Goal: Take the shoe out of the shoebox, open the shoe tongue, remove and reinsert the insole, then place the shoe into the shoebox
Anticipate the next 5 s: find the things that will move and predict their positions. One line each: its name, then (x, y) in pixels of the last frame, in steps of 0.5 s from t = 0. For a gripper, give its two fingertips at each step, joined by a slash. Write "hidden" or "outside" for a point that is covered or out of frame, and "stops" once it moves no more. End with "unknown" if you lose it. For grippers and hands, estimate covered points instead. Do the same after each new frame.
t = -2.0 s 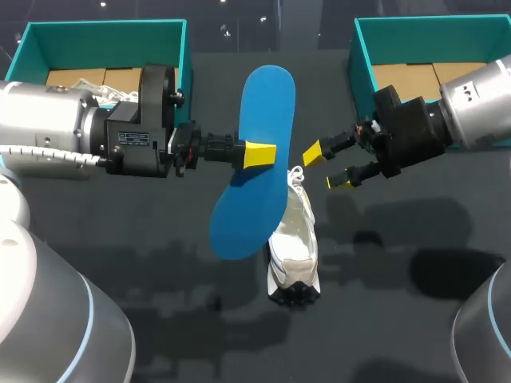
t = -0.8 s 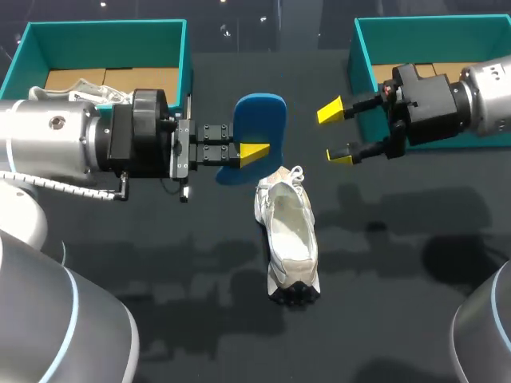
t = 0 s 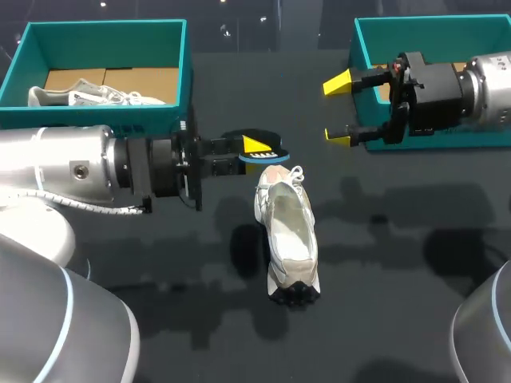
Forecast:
black and blue insole: (257, 147) (267, 146) (270, 144) (273, 142) (279, 141) (287, 136) (290, 137) (290, 135) (291, 137) (288, 150) (285, 154)
robot's left gripper: (270, 153)/(270, 156) (283, 154)/(283, 157) (285, 155)/(285, 158) (289, 154)/(289, 156) (295, 154)/(295, 157) (305, 150)/(305, 153) (308, 153)/(307, 155) (309, 154)/(308, 156) (309, 151)/(308, 159) (271, 124)/(263, 161) (254, 119)/(244, 160)
robot's right gripper: (323, 94)/(325, 134) (322, 92)/(321, 133) (312, 108)/(311, 151) (303, 115)/(304, 155) (289, 118)/(293, 154) (282, 133)/(284, 150) (276, 135)/(278, 146) (276, 138)/(276, 143) (275, 140)/(276, 142) (273, 153)/(274, 155) (268, 157)/(268, 159)

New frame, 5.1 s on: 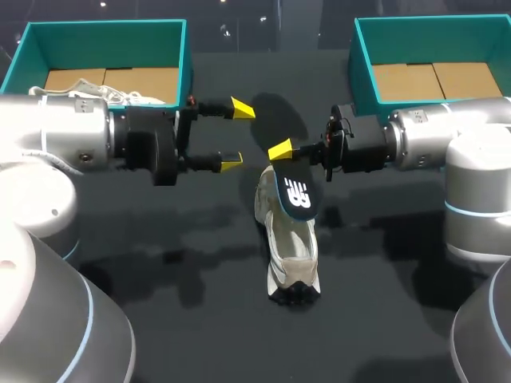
robot's left gripper: (252, 117)/(242, 158) (241, 89)/(219, 127) (247, 77)/(214, 112) (265, 62)/(223, 91) (283, 69)/(234, 89) (292, 78)/(241, 92) (299, 79)/(248, 91) (290, 61)/(240, 82) (257, 78)/(214, 106) (243, 84)/(212, 121) (237, 88)/(214, 128)

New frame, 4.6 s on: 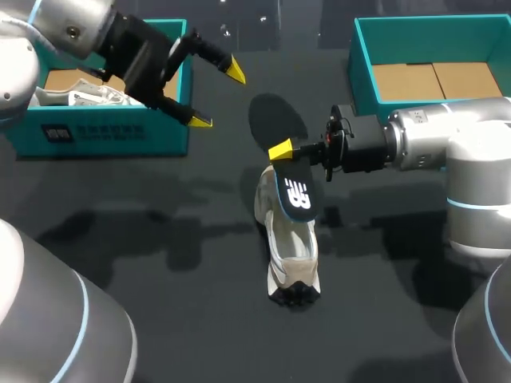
black and blue insole: (284, 154) (284, 154) (284, 154) (284, 154) (283, 154) (283, 160) (282, 163) (282, 164) (282, 164) (282, 164) (267, 165)
robot's left gripper: (242, 84)/(213, 123) (234, 91)/(213, 131) (228, 92)/(214, 133) (234, 101)/(223, 141) (243, 112)/(238, 151) (253, 132)/(251, 156) (265, 139)/(263, 157) (275, 140)/(273, 154) (281, 144)/(279, 154) (284, 149)/(284, 152) (281, 146)/(281, 149)
robot's right gripper: (268, 157)/(268, 159) (268, 157)/(268, 159) (268, 157)/(268, 159) (268, 157)/(268, 159) (267, 155)/(267, 157) (265, 159)/(265, 161) (264, 163)/(264, 165) (264, 162)/(264, 164) (264, 162)/(264, 164) (264, 162)/(264, 164) (269, 159)/(267, 171)

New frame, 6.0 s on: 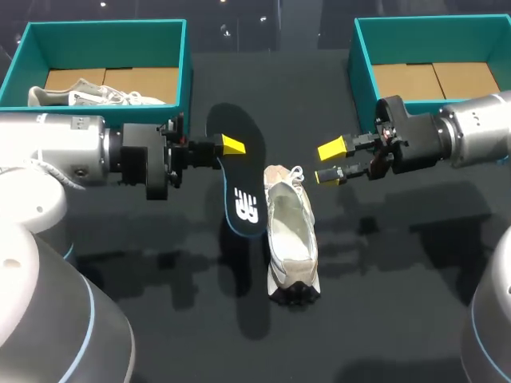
black and blue insole: (239, 168) (242, 176) (243, 213) (242, 231) (242, 248) (241, 263) (253, 274) (264, 272) (268, 271) (273, 270) (278, 268)
robot's left gripper: (244, 153)/(243, 155) (246, 159)/(245, 162) (247, 194)/(246, 196) (244, 213)/(243, 216) (245, 228)/(244, 231) (247, 251)/(246, 254) (258, 260)/(257, 263) (269, 262)/(269, 265) (274, 262)/(273, 265) (279, 261)/(279, 264) (282, 259)/(281, 262)
robot's right gripper: (318, 157)/(316, 178) (330, 179)/(330, 186) (375, 219)/(370, 201) (375, 234)/(376, 213) (371, 250)/(369, 218) (359, 271)/(357, 230) (355, 277)/(350, 233) (338, 275)/(332, 233) (331, 273)/(327, 233) stops

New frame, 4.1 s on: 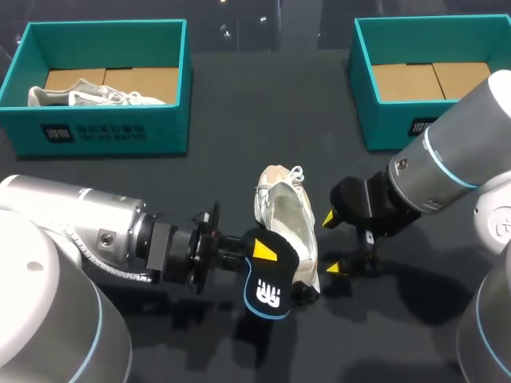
black and blue insole: (269, 271) (274, 270) (279, 268) (289, 270) (292, 261) (293, 254) (299, 254) (304, 253) stops
robot's left gripper: (275, 262)/(274, 265) (280, 261)/(279, 264) (283, 260)/(282, 263) (294, 265)/(293, 268) (297, 257)/(296, 260) (298, 255)/(298, 258) (305, 251)/(304, 254) (309, 250)/(309, 253) stops

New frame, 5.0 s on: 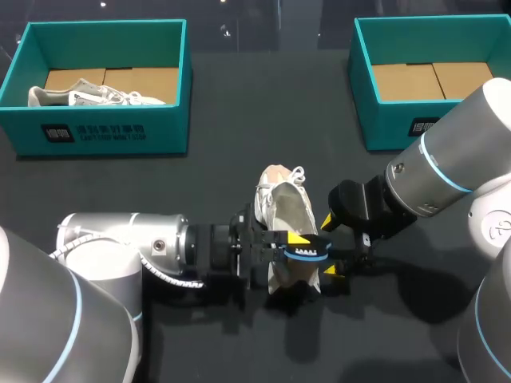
black and blue insole: (306, 250) (302, 249) (299, 249) (298, 246) (298, 243) (299, 241) (300, 242) (301, 244) (302, 244) (300, 238) (297, 234)
robot's left gripper: (309, 247)/(309, 250) (305, 247)/(305, 250) (301, 246)/(301, 249) (300, 244)/(300, 247) (298, 239)/(298, 242) (299, 237)/(299, 239) (300, 236)/(300, 242) (301, 233)/(301, 245) (303, 236)/(303, 248) (305, 244)/(304, 247) (301, 237)/(301, 240)

